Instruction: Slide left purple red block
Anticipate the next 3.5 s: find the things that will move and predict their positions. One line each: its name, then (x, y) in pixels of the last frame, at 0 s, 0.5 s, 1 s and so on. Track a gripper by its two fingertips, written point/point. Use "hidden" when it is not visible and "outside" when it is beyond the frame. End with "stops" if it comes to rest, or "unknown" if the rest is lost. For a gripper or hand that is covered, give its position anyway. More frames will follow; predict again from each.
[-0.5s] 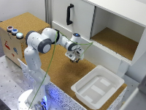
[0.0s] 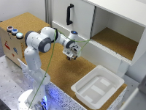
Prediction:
purple and red block: (69, 58) (65, 56) (62, 54) (60, 53) stops
gripper: (72, 56)/(72, 56) (69, 53)/(69, 53) (65, 51)/(65, 51) (64, 50)/(64, 50) (67, 47)/(67, 47) (72, 48)/(68, 46) (74, 48)/(67, 45) (70, 47)/(63, 44)

